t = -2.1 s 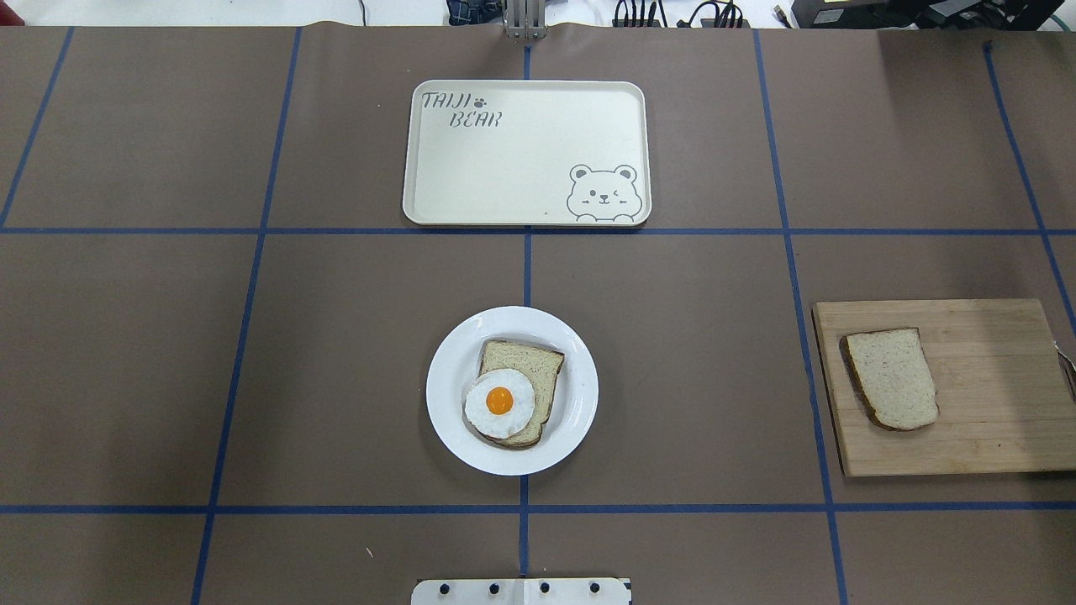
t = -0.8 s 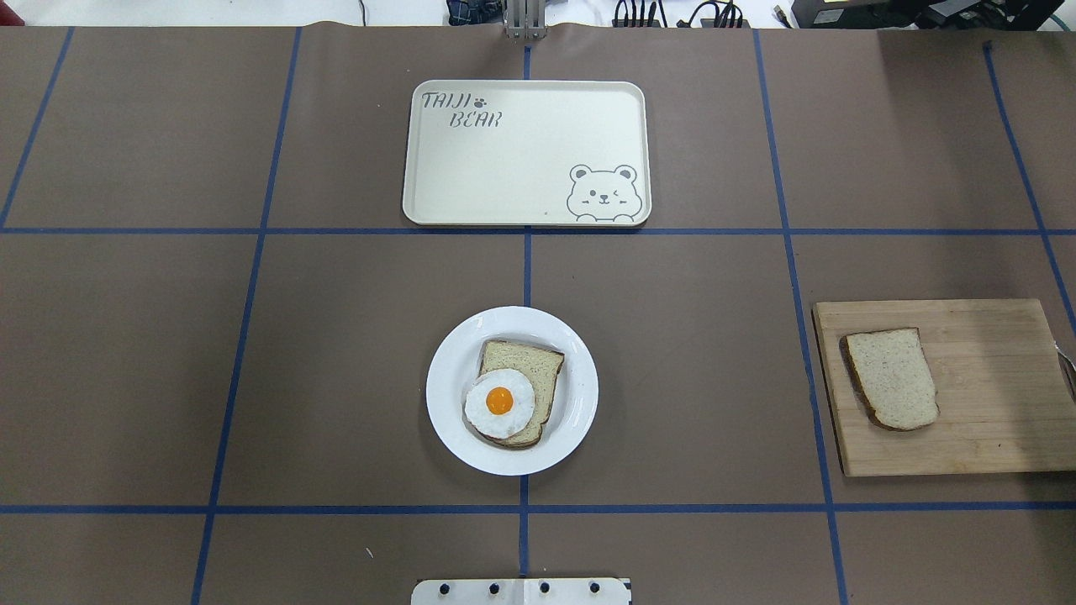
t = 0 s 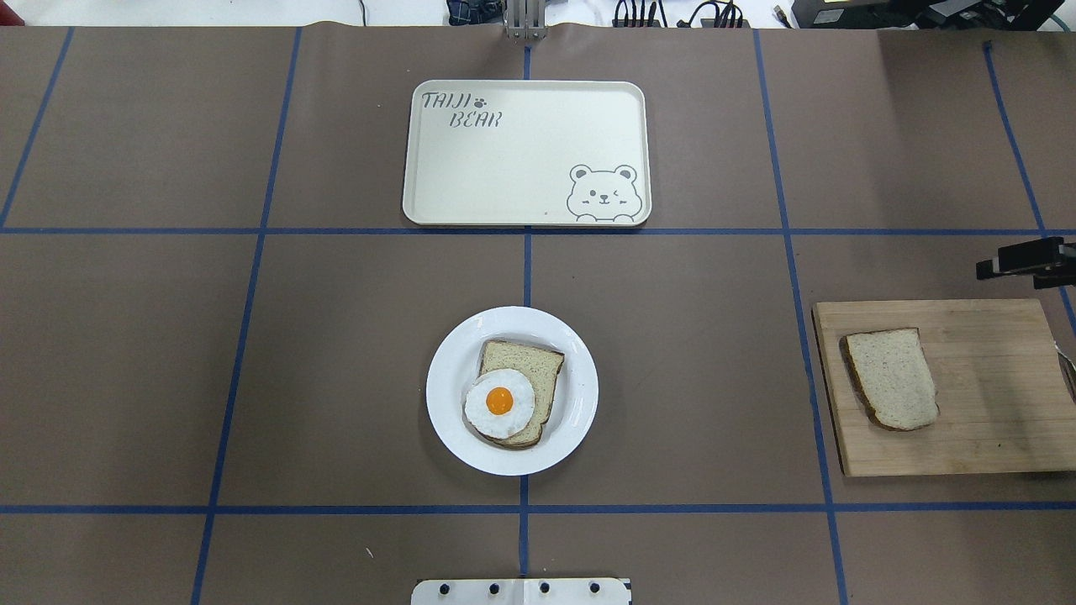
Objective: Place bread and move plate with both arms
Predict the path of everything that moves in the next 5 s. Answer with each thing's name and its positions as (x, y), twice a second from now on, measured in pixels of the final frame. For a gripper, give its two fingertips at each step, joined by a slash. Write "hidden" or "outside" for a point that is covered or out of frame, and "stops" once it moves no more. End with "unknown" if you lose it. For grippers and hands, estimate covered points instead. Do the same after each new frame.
plain bread slice: (889, 378) (889, 378) (889, 378) (889, 378) (889, 378) (894, 373) (899, 367) (926, 338) (891, 281) (766, 237) (638, 253)
robot's right gripper: (977, 273)/(1031, 281) (908, 307)/(954, 317) (907, 345)/(942, 350) (914, 369)/(945, 373) (912, 376)/(934, 378) (919, 379)/(922, 379) (936, 366)/(939, 366) (974, 335)/(975, 335) (934, 276)/(935, 276) (808, 233)/(809, 234) (668, 259)/(669, 259)

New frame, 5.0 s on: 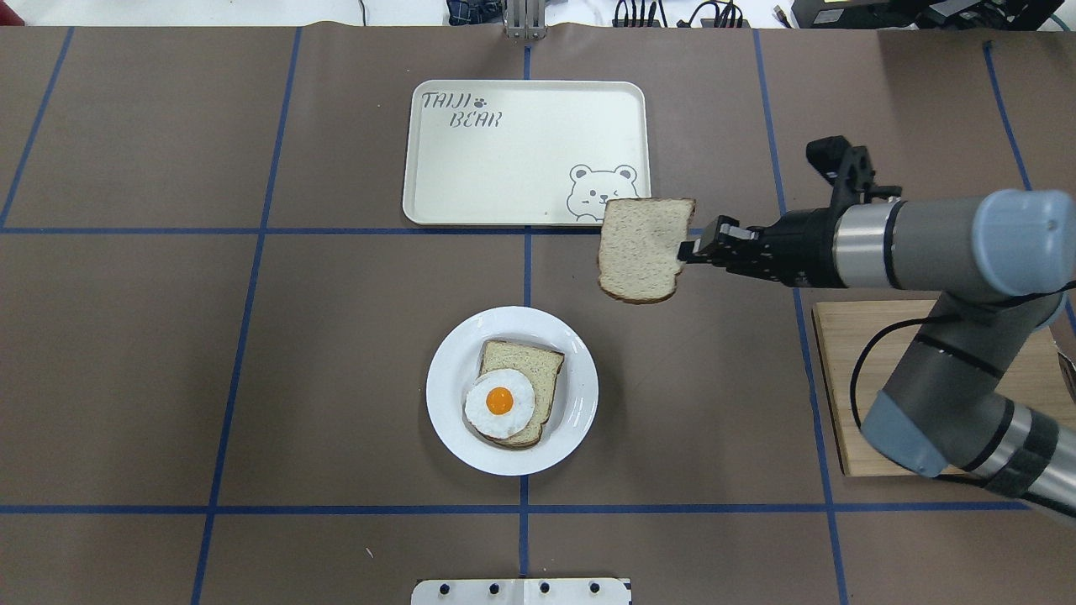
plain bread slice: (644, 249) (544, 320) (503, 388) stops
robot's left gripper: outside outside outside outside outside outside outside (4, 158)/(49, 171) (159, 241)/(199, 235) (305, 328)/(344, 318) (383, 391)/(418, 380)
robot's right gripper: (675, 255)/(677, 256) (572, 328)/(574, 328) (532, 396)/(533, 396) (535, 385)/(547, 388) (577, 285)/(625, 303) (738, 182)/(799, 198) (955, 203)/(1025, 193) outside outside stops

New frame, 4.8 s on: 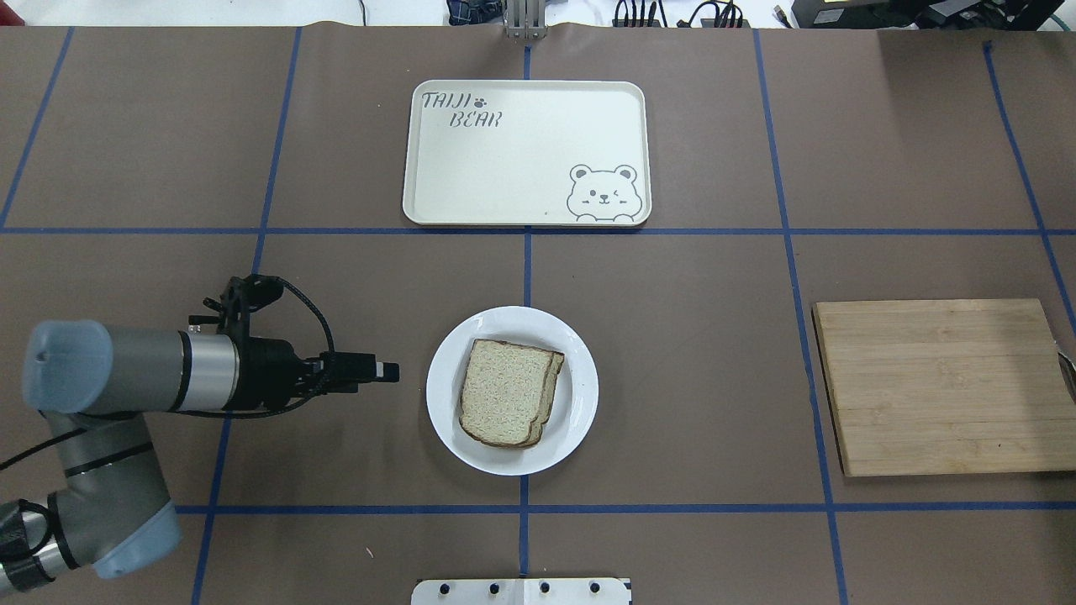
plain bread slice: (506, 393) (506, 393) (506, 393) (506, 393) (506, 393) (514, 394) (523, 396) (534, 400) (545, 395) (554, 361) (535, 264)
round white plate: (513, 390) (513, 390) (513, 390) (513, 390) (513, 390) (521, 391) (530, 393) (537, 396) (547, 393) (556, 360) (538, 263)
yellowish bread slice: (516, 393) (516, 393) (516, 393) (516, 393) (516, 393) (523, 395) (531, 397) (539, 401) (549, 398) (557, 366) (539, 270)
robot's left gripper: (359, 380)/(397, 370) (411, 400)/(441, 389) (421, 400)/(442, 392) (428, 400)/(448, 393) (437, 401)/(454, 395) (443, 404)/(459, 399) (459, 413)/(467, 411) (469, 416)/(471, 415) (479, 414)/(481, 413) (491, 391)/(492, 389) (490, 313)/(491, 310)

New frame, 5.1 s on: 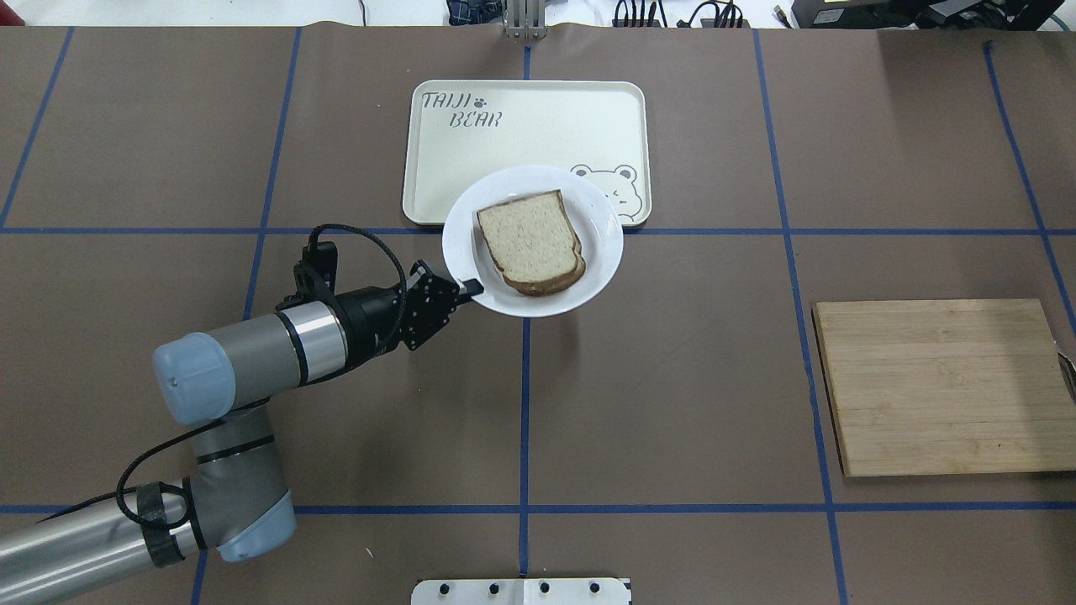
plain bread slice: (530, 240) (529, 199) (528, 158) (528, 118) stops
round white plate: (533, 240) (531, 201) (529, 162) (526, 122) stops
yellowish bread slice: (535, 247) (534, 207) (532, 166) (531, 126) stops
robot's left gripper: (483, 290)/(484, 288) (482, 189)/(482, 187) (504, 161)/(505, 158) (511, 171)/(516, 160) (486, 211)/(512, 165) (473, 234)/(522, 204) (386, 224)/(451, 237) (206, 146)/(268, 184) (24, 116)/(91, 157) outside outside

